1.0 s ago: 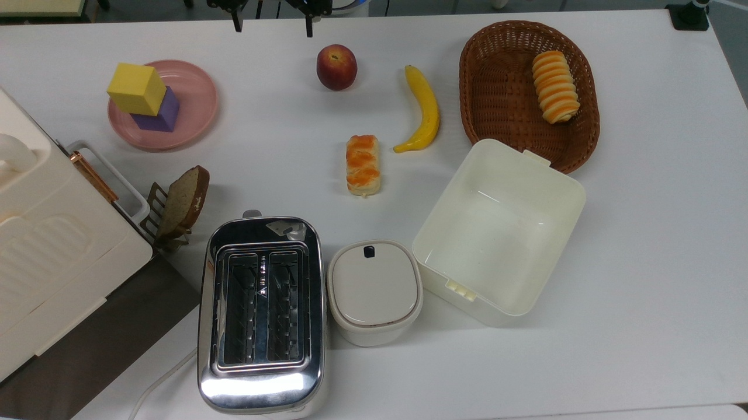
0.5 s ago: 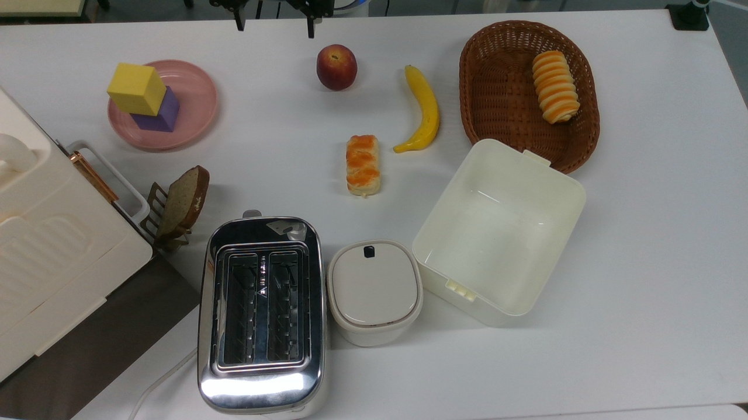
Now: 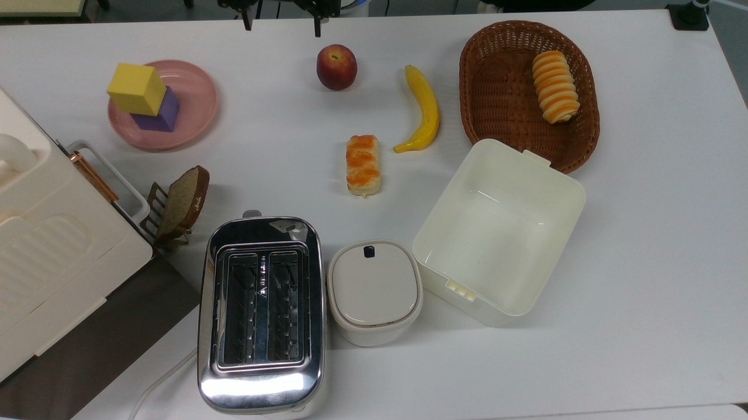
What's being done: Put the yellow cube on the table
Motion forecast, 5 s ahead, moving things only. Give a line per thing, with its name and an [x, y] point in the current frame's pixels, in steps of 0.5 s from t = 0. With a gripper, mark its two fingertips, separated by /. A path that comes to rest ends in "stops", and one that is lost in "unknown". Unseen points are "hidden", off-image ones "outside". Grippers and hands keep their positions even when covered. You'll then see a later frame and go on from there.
gripper: [253, 26]/[316, 32] [291, 41]/[349, 42] [313, 63]/[368, 62] [318, 103]/[371, 104] [324, 127]/[374, 130] [227, 105]/[281, 116] [116, 69]/[171, 82] [89, 53]/[144, 63] [110, 70]/[161, 79] [113, 78]/[163, 87] [127, 84]/[158, 89]

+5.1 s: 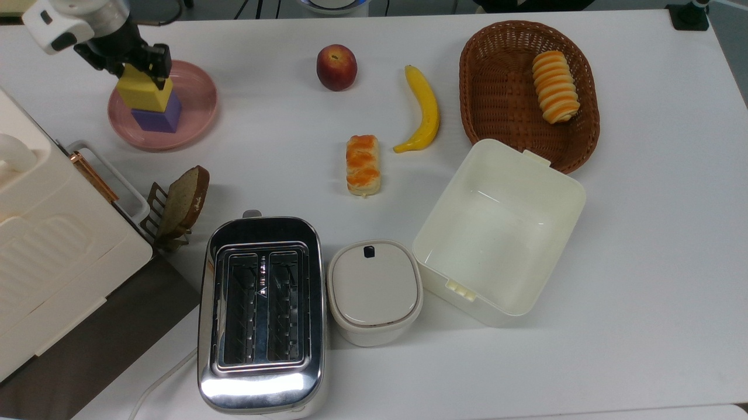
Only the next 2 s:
yellow cube: [145, 87] [247, 115] [304, 148] stops
gripper: [130, 80]/[161, 84] [231, 110]/[263, 112] [277, 146]/[324, 154] [263, 108]/[317, 117] [235, 46]/[296, 58]

